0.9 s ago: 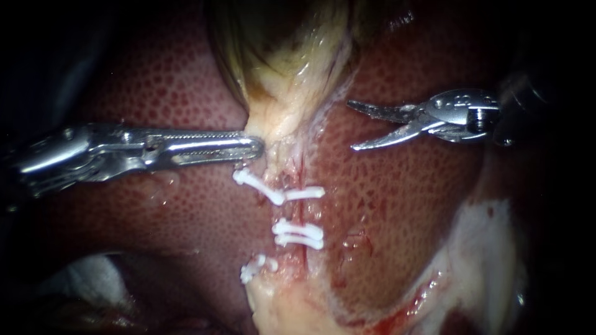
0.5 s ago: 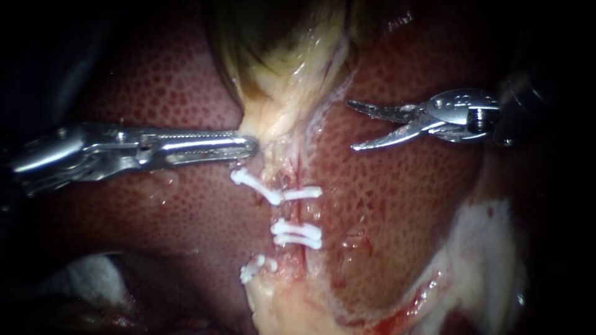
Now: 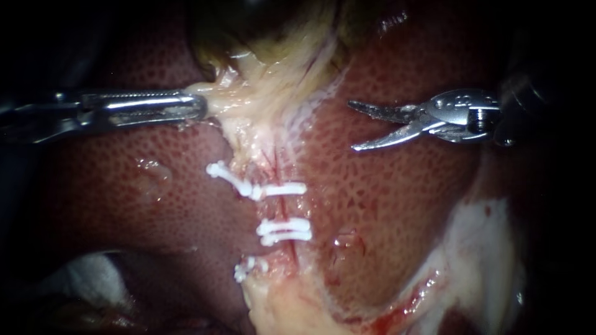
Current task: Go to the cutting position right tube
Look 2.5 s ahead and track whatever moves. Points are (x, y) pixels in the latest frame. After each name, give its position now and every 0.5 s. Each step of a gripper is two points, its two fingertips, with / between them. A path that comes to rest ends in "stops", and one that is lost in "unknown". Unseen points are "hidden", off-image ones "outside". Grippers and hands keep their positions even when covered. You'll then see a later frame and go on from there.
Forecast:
right scissors gripper: (347, 102)/(353, 148) (346, 109)/(350, 154) (314, 162)/(311, 205) (288, 197)/(279, 236) (279, 204)/(269, 242) (273, 211)/(263, 249)

